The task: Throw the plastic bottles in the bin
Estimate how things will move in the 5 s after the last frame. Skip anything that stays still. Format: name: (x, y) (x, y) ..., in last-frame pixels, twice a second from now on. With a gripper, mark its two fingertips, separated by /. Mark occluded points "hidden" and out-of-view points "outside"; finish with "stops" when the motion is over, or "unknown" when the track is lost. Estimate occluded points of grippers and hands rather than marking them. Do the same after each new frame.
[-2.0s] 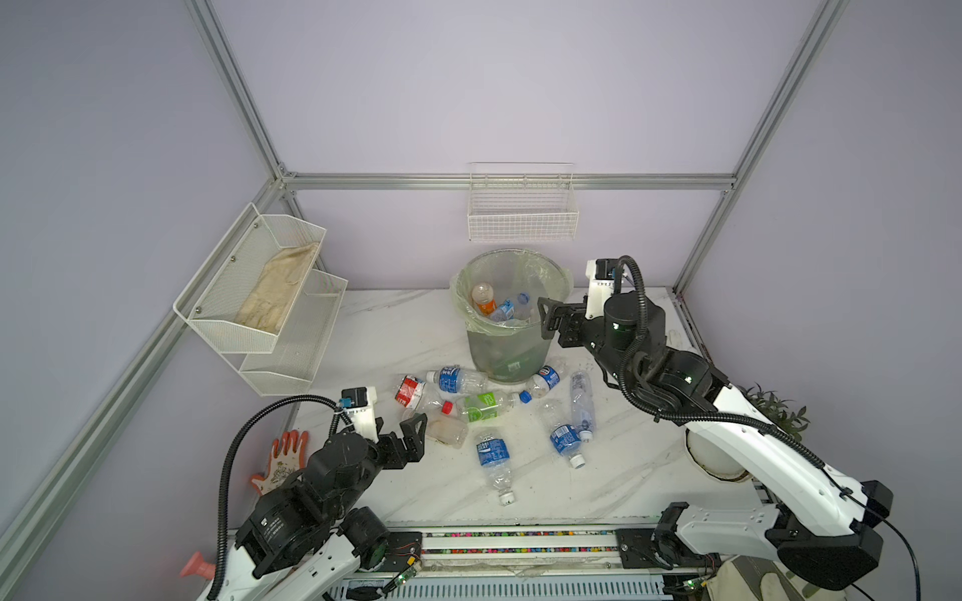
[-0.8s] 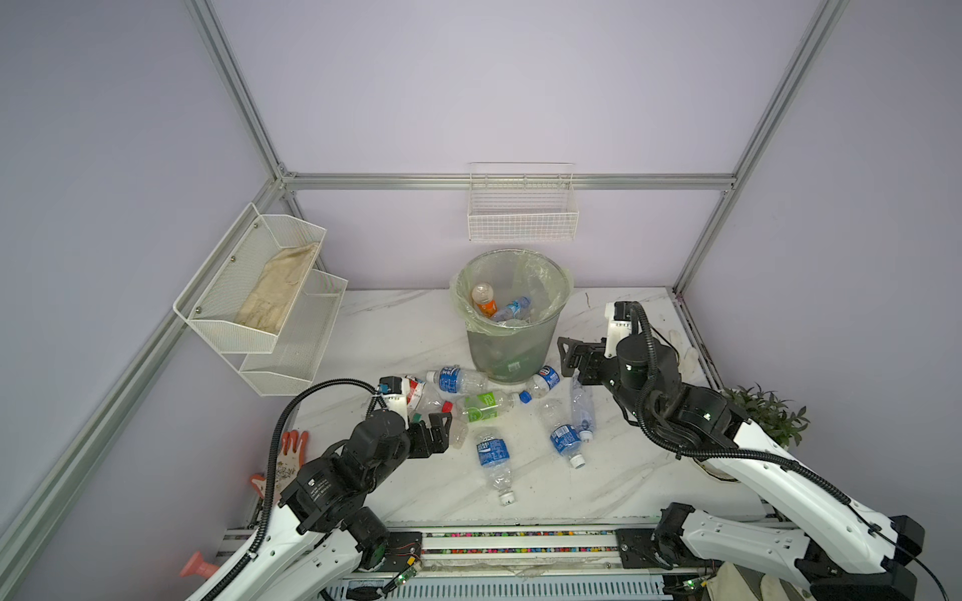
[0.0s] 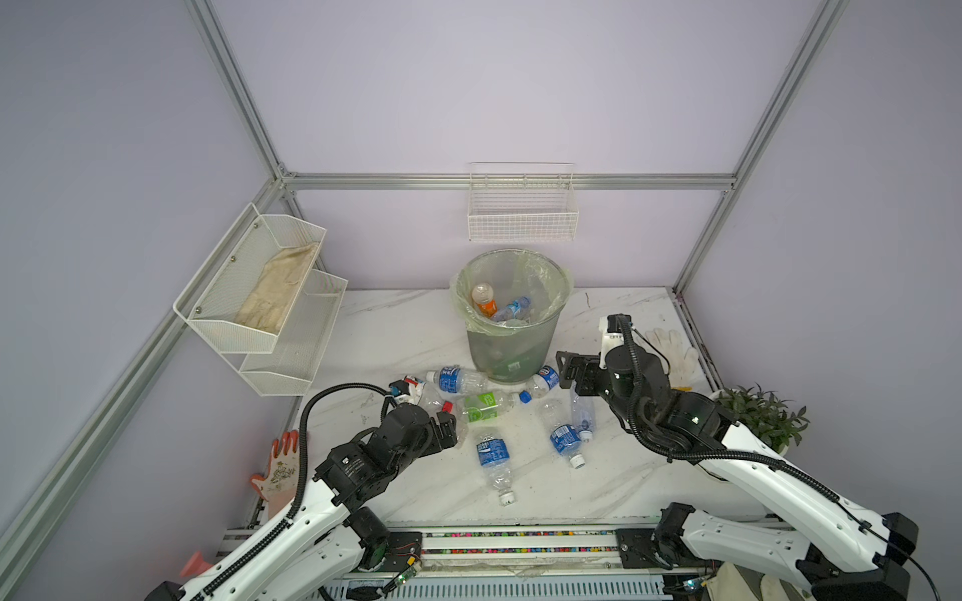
clear square bottle with white label: (442, 427) (442, 427) (442, 427) (442, 427) (442, 427) (442, 428) (438, 413) (434, 392) (429, 371) (428, 356) (426, 344)
robot's left gripper: (416, 430)/(454, 419) (408, 450)/(442, 425) (417, 447)/(448, 418) (421, 446)/(451, 416) (425, 445)/(454, 415) (430, 447)/(456, 420) (434, 440)/(449, 425) (425, 432)/(440, 416) (433, 393)/(449, 381) (431, 371)/(446, 365) (427, 363)/(444, 363)
robot's right gripper: (557, 354)/(598, 356) (559, 359)/(599, 361) (563, 363)/(603, 365) (565, 369)/(605, 371) (567, 373)/(606, 376) (568, 378)/(607, 381) (567, 379)/(605, 382) (565, 382)/(603, 385) (565, 387)/(602, 391) stops

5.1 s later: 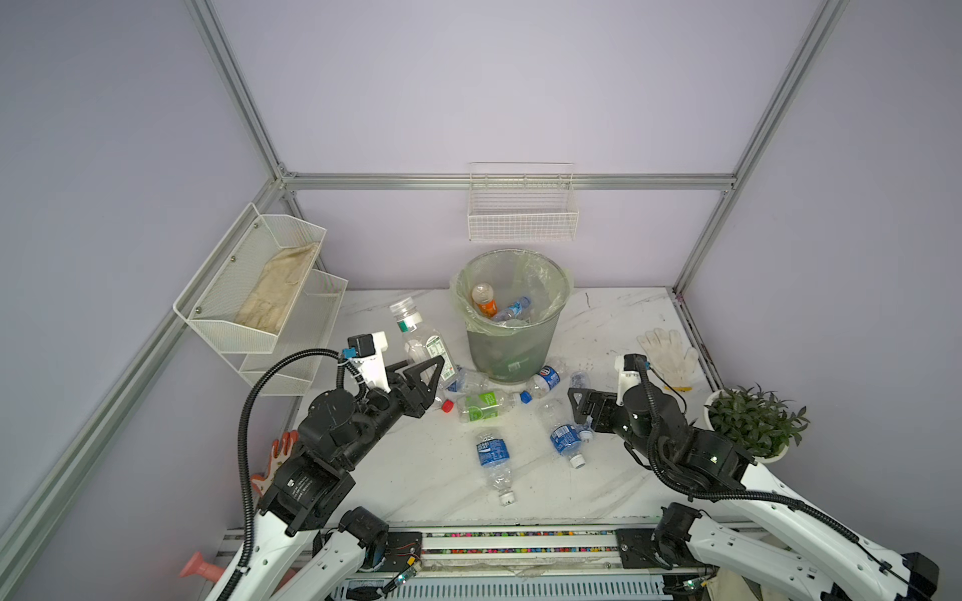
clear square bottle with white label: (425, 341) (433, 317) (440, 293) (499, 307) (515, 312) stops
robot's left gripper: (424, 358)/(441, 359) (421, 342)/(439, 346) (439, 308)/(458, 312) (490, 286)/(528, 285) (453, 267)/(495, 276) (452, 309)/(492, 318) (448, 337)/(487, 345) (441, 371)/(478, 375) (429, 404)/(465, 404) (418, 422)/(454, 420) (407, 428)/(443, 422)
robot's right gripper: (570, 391)/(605, 396) (571, 392)/(606, 398) (571, 393)/(607, 398) (582, 396)/(617, 402) (578, 401)/(612, 408) (575, 399)/(610, 406) (567, 404)/(602, 411) (553, 414)/(588, 418) (525, 435)/(558, 433) (478, 459)/(514, 448) (460, 473)/(497, 460)

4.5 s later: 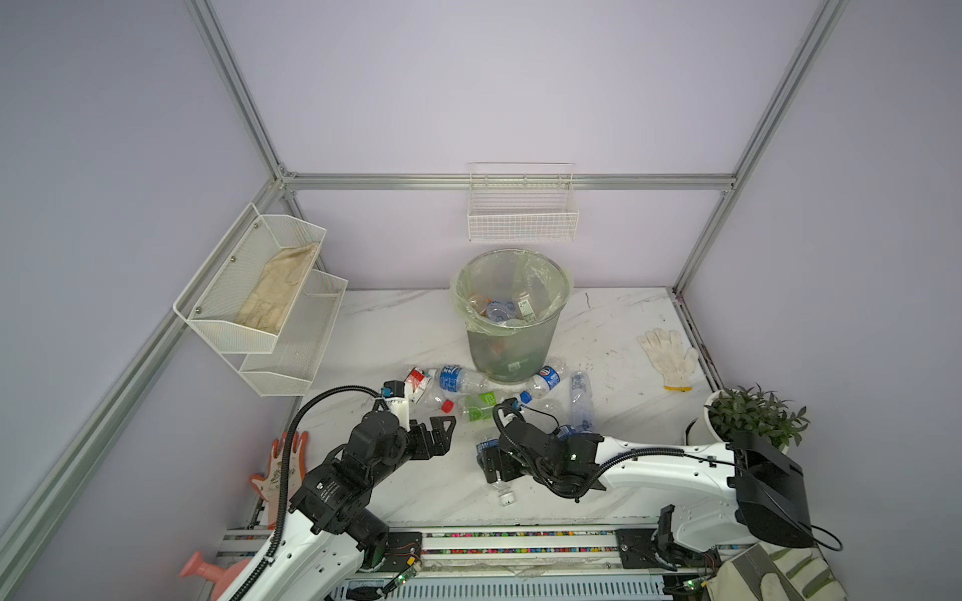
blue-label bottle with white cap: (495, 463) hidden hidden hidden hidden hidden hidden hidden hidden (558, 406) (615, 361)
robot's right gripper: (478, 459)/(514, 448) (460, 473)/(497, 460) (460, 475)/(497, 463) (465, 473)/(503, 462) (470, 470)/(508, 461) (483, 464)/(518, 457) (489, 462)/(514, 457) (490, 461)/(514, 457) (489, 445)/(513, 441) (520, 408)/(544, 407) (599, 348)/(620, 350)

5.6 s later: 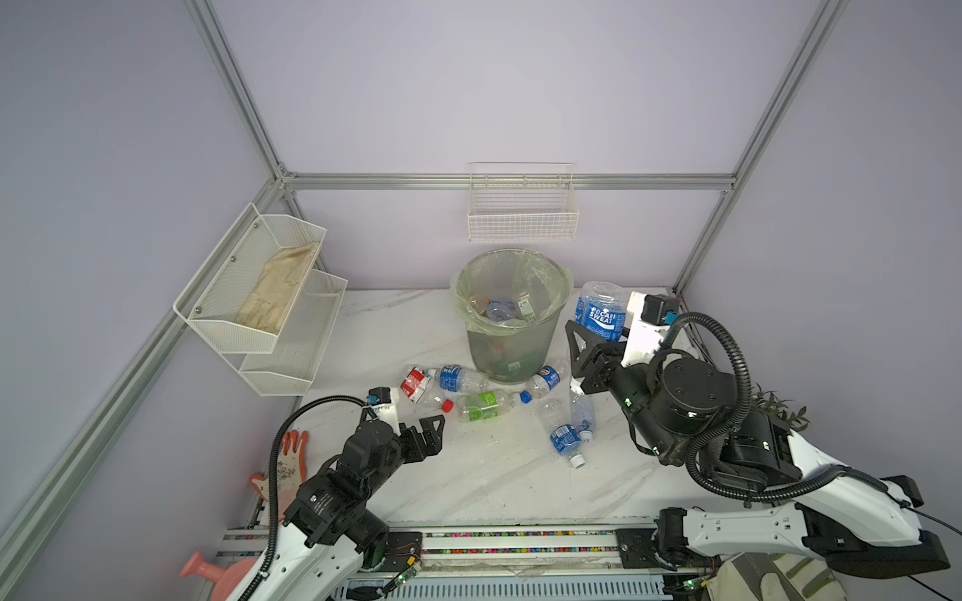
blue-label bottle with white cap: (595, 331) (582, 304) (554, 295) (536, 292) (533, 285) (530, 278) (527, 288) (526, 296) stops
robot's right gripper: (567, 324)/(596, 322) (555, 303)/(587, 301) (530, 283)/(559, 282) (512, 289)/(539, 287) (519, 290)/(546, 287) (521, 248)/(553, 250) (533, 263)/(578, 266) (566, 300)/(610, 306) (579, 346)/(621, 356) (562, 393)/(600, 401) (549, 412)/(581, 418)

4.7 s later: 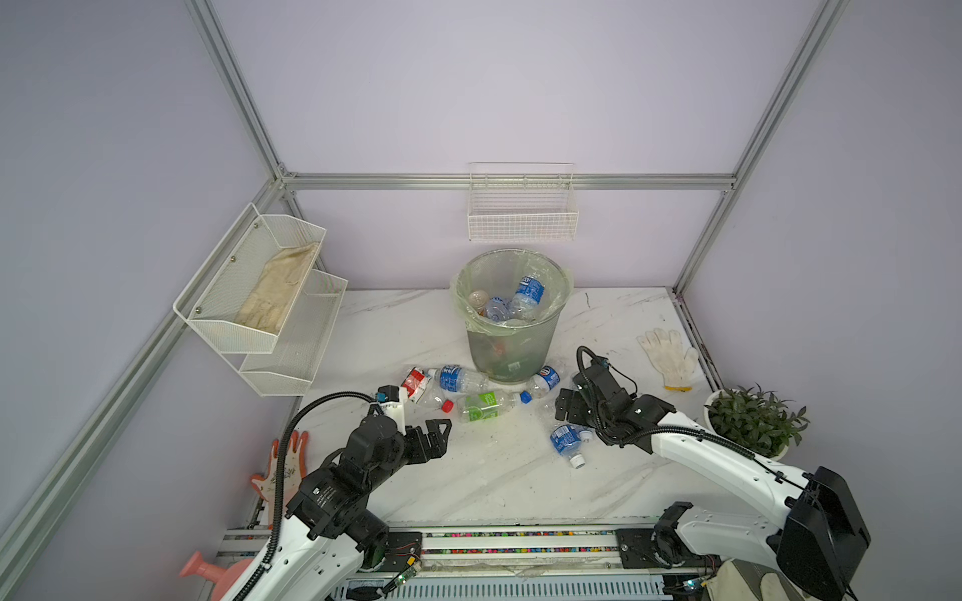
blue-label bottle with white cap: (562, 433) (561, 434) (546, 446) (537, 449) (536, 435) (535, 422) (546, 394) (563, 356) (555, 304) (539, 298) (523, 303)
robot's right gripper: (557, 402)/(592, 410) (542, 420)/(574, 424) (529, 436)/(554, 437) (521, 439)/(542, 440) (518, 425)/(536, 426) (520, 415)/(535, 415) (536, 391)/(546, 390) (552, 351)/(565, 351) (541, 280)/(560, 281) (510, 278)/(534, 278) (502, 228)/(528, 233)

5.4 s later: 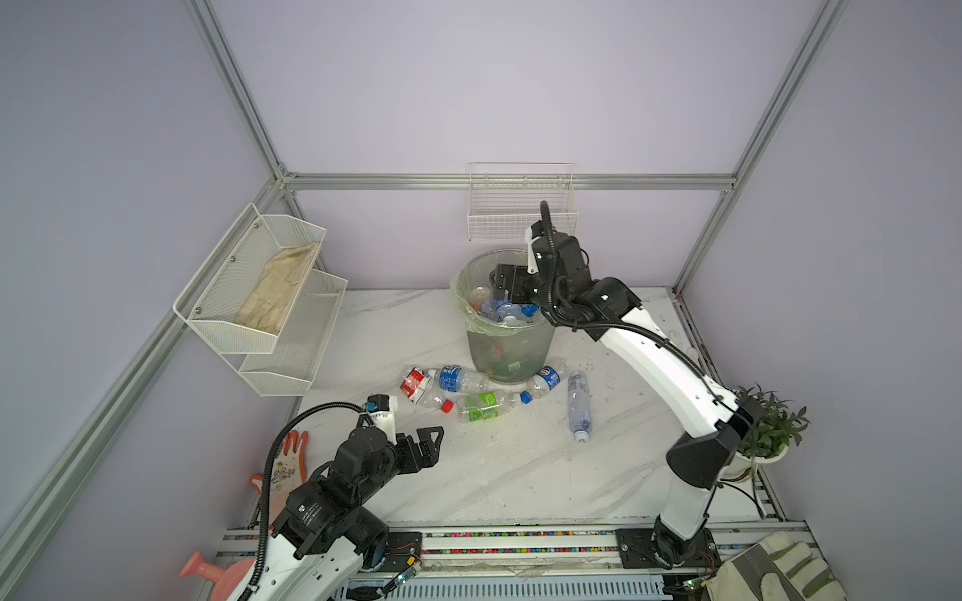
green-label bottle: (486, 406) (486, 406) (486, 406) (486, 406) (490, 404) (498, 405) (505, 405) (513, 406) stops
robot's left gripper: (406, 436)/(443, 430) (411, 437)/(447, 431) (420, 431)/(456, 425) (439, 421)/(474, 418) (449, 399)/(485, 399) (457, 403)/(492, 403) (484, 417)/(519, 424) (481, 408)/(517, 417) (479, 415)/(513, 428) (487, 418)/(512, 429) (490, 416)/(507, 427)
robot's right gripper: (491, 274)/(530, 277) (535, 278)/(571, 283) (557, 338)/(589, 341) (569, 380)/(597, 387) (577, 390)/(603, 398) (582, 401)/(606, 409) stops

